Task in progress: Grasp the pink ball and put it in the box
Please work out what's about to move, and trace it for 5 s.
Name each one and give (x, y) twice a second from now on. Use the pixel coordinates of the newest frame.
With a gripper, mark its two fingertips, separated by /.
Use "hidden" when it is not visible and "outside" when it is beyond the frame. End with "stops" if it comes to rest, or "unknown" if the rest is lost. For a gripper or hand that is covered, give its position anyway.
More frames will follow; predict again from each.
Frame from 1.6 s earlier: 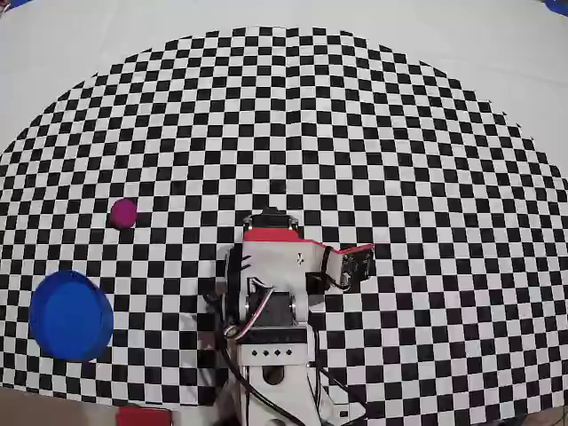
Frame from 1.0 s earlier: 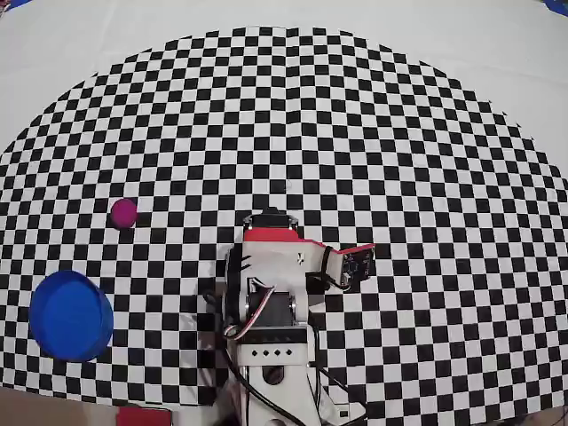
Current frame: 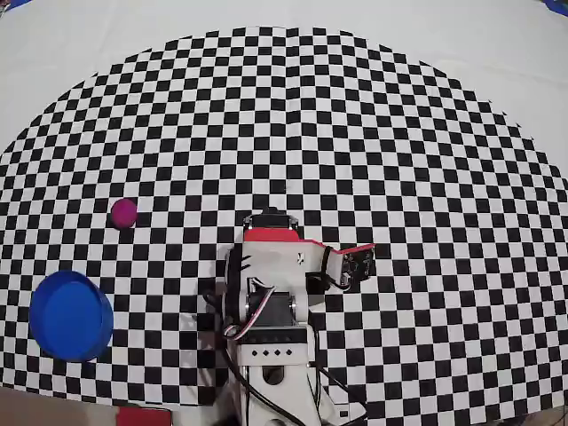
gripper: (275, 187)/(275, 187) (275, 187)/(275, 187) (275, 187)/(275, 187) (275, 187)/(275, 187) (275, 187)/(275, 187) (275, 187)/(275, 187) (275, 187)/(275, 187) (274, 182)/(274, 182) (273, 128)/(273, 128) (272, 95)/(272, 95) (278, 98)/(255, 88)

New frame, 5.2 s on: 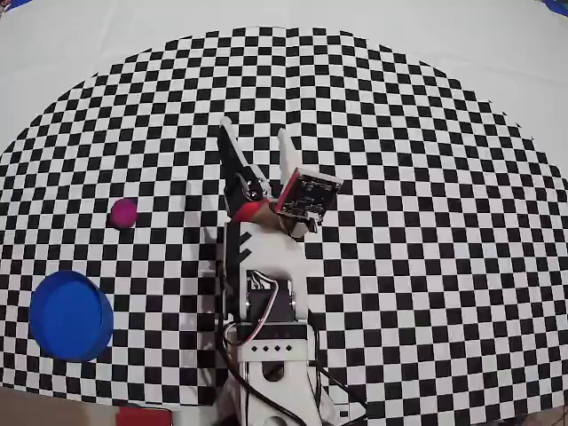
gripper: (280, 100)/(241, 93) (283, 98)/(241, 100) (283, 98)/(241, 100) (249, 102)/(208, 108) (200, 111)/(161, 125) (157, 128)/(120, 148) (125, 146)/(91, 171) (128, 149)/(95, 172) (128, 153)/(97, 175) (120, 151)/(90, 174) (118, 150)/(87, 174)

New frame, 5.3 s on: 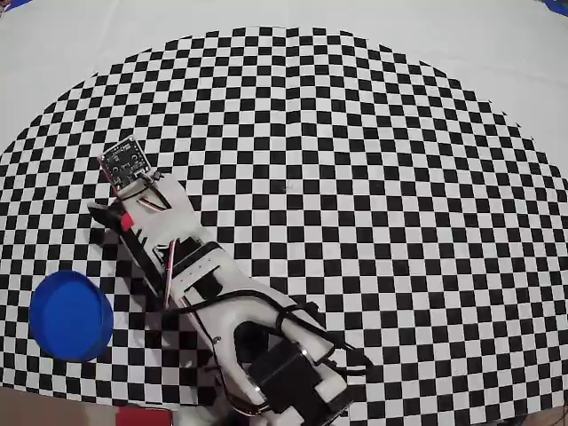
gripper: (115, 147)/(85, 171) (117, 152)/(88, 174) (115, 150)/(87, 173) (115, 152)/(87, 173) (115, 153)/(88, 174) (116, 156)/(89, 177) (116, 160)/(89, 181) (116, 161)/(89, 181) (116, 163)/(90, 183) (118, 166)/(92, 187) (118, 168)/(92, 189)

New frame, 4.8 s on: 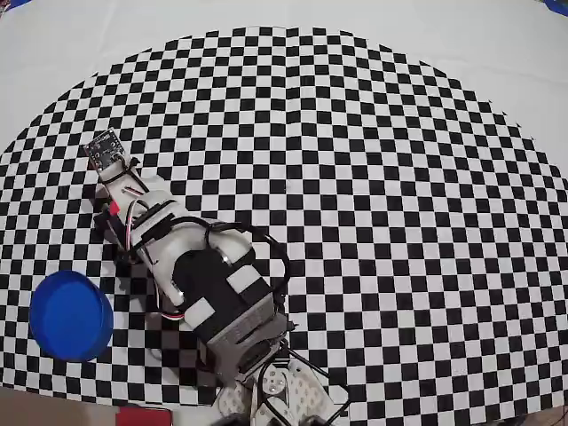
gripper: (117, 168)/(91, 188) (119, 171)/(94, 192) (121, 174)/(95, 194) (123, 176)/(97, 197) (121, 178)/(110, 187) (119, 176)/(108, 185) (111, 161)/(100, 171) (111, 158)/(99, 168) (99, 161)/(87, 172) (81, 177)/(69, 189) (62, 194)/(52, 208)

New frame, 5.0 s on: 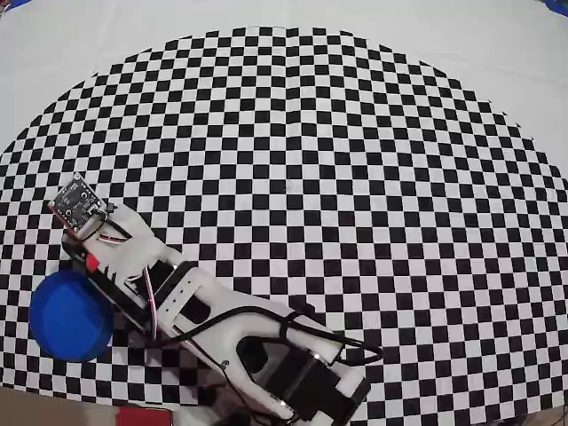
gripper: (62, 194)/(52, 208) (46, 216)/(38, 230) (39, 235)/(31, 250) (36, 252)/(29, 268) (34, 268)/(29, 284) (38, 271)/(33, 287) (42, 274)/(36, 289) (47, 278)/(42, 294) stops

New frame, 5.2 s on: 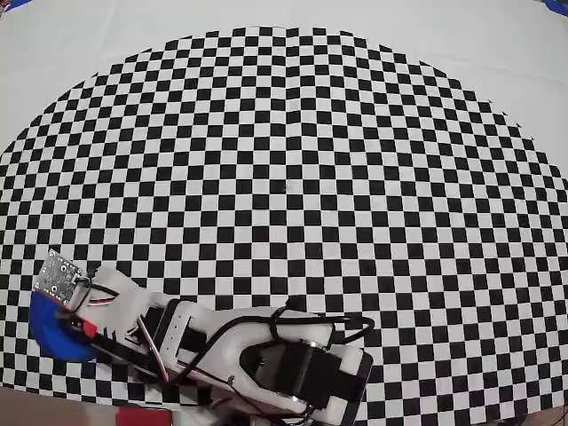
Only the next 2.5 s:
gripper: (44, 277)/(38, 292) (37, 271)/(25, 310) (45, 187)/(42, 189) (196, 106)/(196, 106) (254, 167)/(254, 166) (267, 188)/(267, 188)

